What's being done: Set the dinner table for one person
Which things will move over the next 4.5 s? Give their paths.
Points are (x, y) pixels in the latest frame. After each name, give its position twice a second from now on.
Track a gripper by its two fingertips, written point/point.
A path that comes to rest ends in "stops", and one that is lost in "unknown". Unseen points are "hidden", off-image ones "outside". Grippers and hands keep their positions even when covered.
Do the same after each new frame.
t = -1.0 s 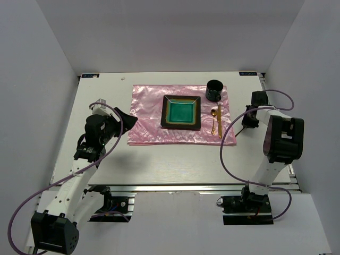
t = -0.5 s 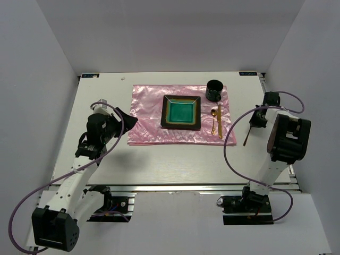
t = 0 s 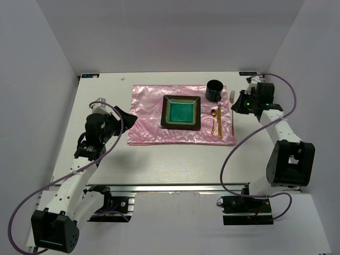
gold fork: (232, 112) (164, 120) (144, 119) (147, 117) (150, 117) stops
robot's left gripper: (126, 122)/(136, 116) (119, 119)/(129, 114) (114, 126)/(124, 120) (113, 126)/(123, 119) (113, 126)/(123, 119) (112, 124)/(122, 118) (116, 120)/(127, 115) (122, 117)/(133, 113) stops
robot's right gripper: (232, 108)/(232, 108) (159, 117)/(159, 117) (144, 114)/(144, 114) (147, 112)/(147, 112) (149, 111)/(151, 111) (139, 103)/(145, 99) (196, 110)/(205, 99) (232, 115)/(248, 110) (238, 118)/(255, 116) (238, 121)/(255, 119)

